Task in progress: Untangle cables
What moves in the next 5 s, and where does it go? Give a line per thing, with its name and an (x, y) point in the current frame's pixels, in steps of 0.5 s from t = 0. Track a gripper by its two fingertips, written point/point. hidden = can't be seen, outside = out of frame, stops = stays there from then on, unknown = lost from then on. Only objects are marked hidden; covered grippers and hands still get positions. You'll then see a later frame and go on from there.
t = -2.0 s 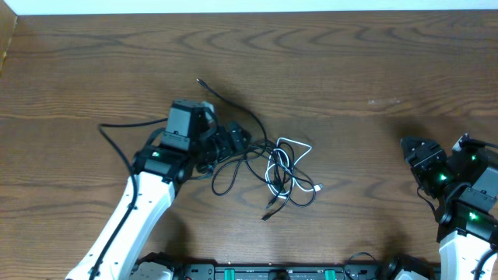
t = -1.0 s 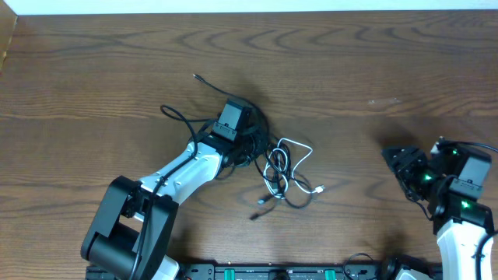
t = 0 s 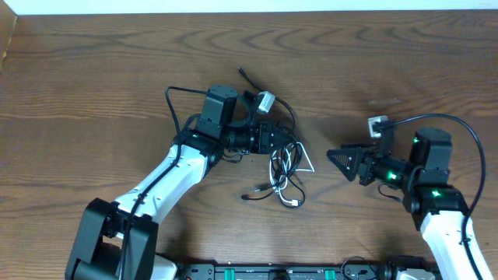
black cable: (282, 154) (282, 158) (282, 158) (281, 151) (281, 145) (279, 149) (276, 153) (271, 151) stops
white cable: (288, 169) (287, 176) (287, 176) (305, 154) (321, 136) (306, 156) (294, 170) (296, 166) (298, 162) (292, 148) (290, 145)
robot's left gripper: (291, 140)/(292, 140) (288, 146)/(289, 146) (288, 145)/(289, 145) (277, 160)/(278, 160) (257, 163)/(258, 163) (247, 159)/(251, 158) (254, 145)/(279, 132) (271, 156)/(288, 152) (275, 154)/(276, 154) (272, 157)/(274, 147) (262, 159)/(273, 146)
robot's right gripper: (329, 153)/(341, 148) (309, 166)/(320, 162) (303, 169)/(311, 165) (315, 128)/(315, 128) (400, 93)/(400, 93) (446, 103)/(450, 104) (400, 138)/(406, 144) (393, 147)/(402, 152) (388, 149)/(397, 154) (352, 164)/(364, 169) (322, 180)/(330, 183)

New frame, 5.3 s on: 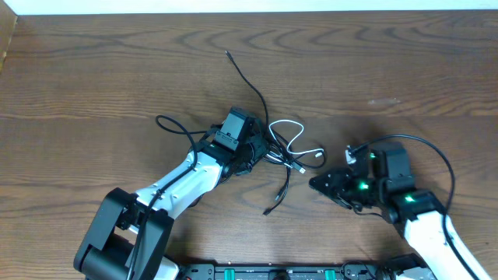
black cable: (268, 149) (267, 149) (267, 149) (265, 148) (262, 149) (254, 152) (244, 151) (252, 144) (258, 145) stops
white cable: (289, 145) (289, 145) (287, 145) (282, 147) (279, 148) (275, 154) (269, 150) (278, 140) (286, 141) stops
robot's left gripper: (256, 156)/(268, 145) (255, 156)/(267, 144) (254, 155)/(266, 144) (250, 160)/(263, 149) (252, 161)/(265, 150) (245, 162)/(259, 152) (229, 154)/(230, 153) (256, 140)/(258, 139) (264, 149)/(270, 144) (262, 152)/(268, 148) (262, 153)/(268, 148)
robot's right gripper: (311, 183)/(319, 188) (304, 165)/(309, 174) (291, 169)/(295, 178) (293, 162)/(296, 171) (281, 166)/(284, 173) (291, 165)/(291, 165) (344, 143)/(344, 143) (323, 153)/(333, 162) (304, 174)/(311, 184) (305, 166)/(310, 175) (304, 153)/(308, 162)

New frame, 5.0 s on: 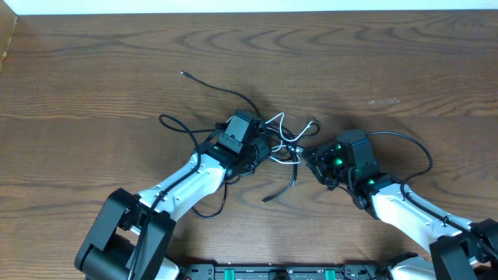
black cable: (259, 145) (259, 145) (260, 145) (260, 145) (260, 145) (260, 145) (251, 148) (242, 150) (241, 149) (271, 137) (287, 144)
white cable: (286, 141) (286, 140) (288, 139) (289, 139) (289, 139) (289, 139) (279, 142) (270, 145) (270, 145) (303, 140) (309, 152)
robot's left gripper: (262, 153)/(268, 148) (263, 152)/(268, 148) (267, 150)/(271, 146) (269, 151)/(273, 147) (269, 151)/(273, 147) (270, 151)/(274, 147) (270, 151)/(274, 148) (258, 163)/(260, 162) (222, 165)/(224, 163) (273, 137)/(274, 137) (283, 142)/(284, 142)
robot's right gripper: (304, 153)/(308, 162) (298, 160)/(300, 164) (299, 158)/(302, 164) (301, 158)/(304, 164) (301, 158)/(304, 164) (298, 155)/(301, 167) (296, 162)/(296, 164) (319, 157)/(319, 157) (395, 128)/(395, 128) (370, 136)/(379, 144) (325, 165)/(337, 155)

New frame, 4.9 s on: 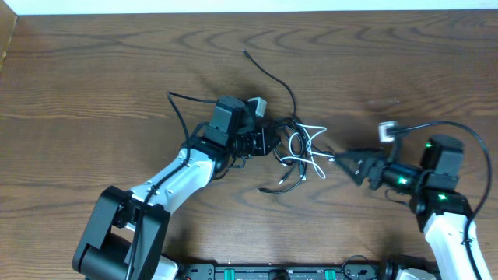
black cable: (286, 142) (292, 149) (295, 152) (295, 151) (295, 151) (291, 158) stops
white cable: (309, 150) (310, 158) (310, 163) (310, 163) (310, 164) (305, 168) (304, 168) (303, 167) (302, 166) (304, 162) (317, 158)
robot's left gripper: (279, 139)/(280, 139) (291, 152)/(292, 152) (291, 153)/(292, 153) (291, 153)/(292, 153) (291, 153)/(292, 153) (286, 158)/(288, 158) (272, 161)/(273, 161) (274, 157)/(275, 157) (275, 157)/(276, 157) (274, 159)/(275, 159) (262, 162)/(286, 156)
robot's right gripper: (337, 156)/(349, 152) (301, 174)/(314, 161) (294, 181)/(306, 169) (294, 175)/(300, 169) (296, 174)/(299, 171) (298, 158)/(298, 158) (340, 144)/(342, 143) (318, 171)/(334, 166) (298, 171)/(304, 167) (312, 141)/(312, 141) (343, 141)/(343, 141)

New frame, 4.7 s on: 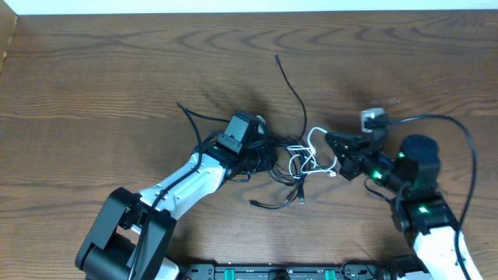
black cable: (287, 159) (289, 161) (285, 162) (288, 148) (295, 106) (300, 120) (283, 127) (273, 123) (267, 120) (262, 119) (260, 118)
white cable: (313, 155) (319, 160) (321, 163) (326, 163) (328, 148) (331, 161) (330, 158) (331, 156) (284, 150) (276, 149) (273, 146)
robot's left gripper: (271, 160)/(277, 159) (272, 162)/(295, 155) (271, 185)/(294, 174) (275, 162)/(276, 162) (282, 94)/(283, 93) (311, 127)/(311, 127) (280, 125)/(280, 125) (268, 119)/(268, 119) (269, 115)/(269, 116) (264, 84)/(264, 83) (261, 77)/(261, 75)
robot's right gripper: (329, 136)/(329, 136) (347, 145)/(347, 145) (352, 150)/(352, 150) (350, 161)/(350, 161) (343, 172)/(343, 172) (364, 169)/(364, 169) (398, 166)/(398, 166) (445, 161)/(451, 171) (382, 128)/(393, 141) (337, 146)/(350, 142) (317, 143)/(330, 152)

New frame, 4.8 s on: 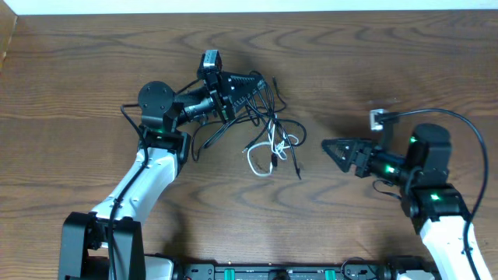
black cable: (259, 118) (261, 117) (262, 116) (263, 118) (265, 121) (269, 127) (283, 146) (297, 166) (301, 170) (303, 171) (313, 173)
white cable: (272, 148) (275, 144) (275, 144) (289, 144) (312, 142) (331, 144) (338, 161) (344, 178) (345, 181) (345, 181) (350, 184)
robot's left gripper: (263, 80)/(262, 79) (259, 73)/(259, 72) (260, 75)/(260, 74) (264, 81)/(263, 80) (270, 88)/(270, 86) (257, 86)/(257, 85) (238, 93)/(238, 93) (254, 110)/(255, 108) (268, 171)/(288, 154) (277, 172)/(303, 155) (294, 181)/(295, 180)
robot's right gripper: (324, 143)/(337, 144) (307, 148)/(318, 164) (295, 136)/(300, 158) (278, 131)/(281, 151) (282, 160)/(282, 160) (366, 138)/(366, 138) (436, 130)/(436, 134) (419, 125)/(419, 125) (411, 125)/(412, 129) (404, 136)/(405, 141) (395, 140)/(396, 145)

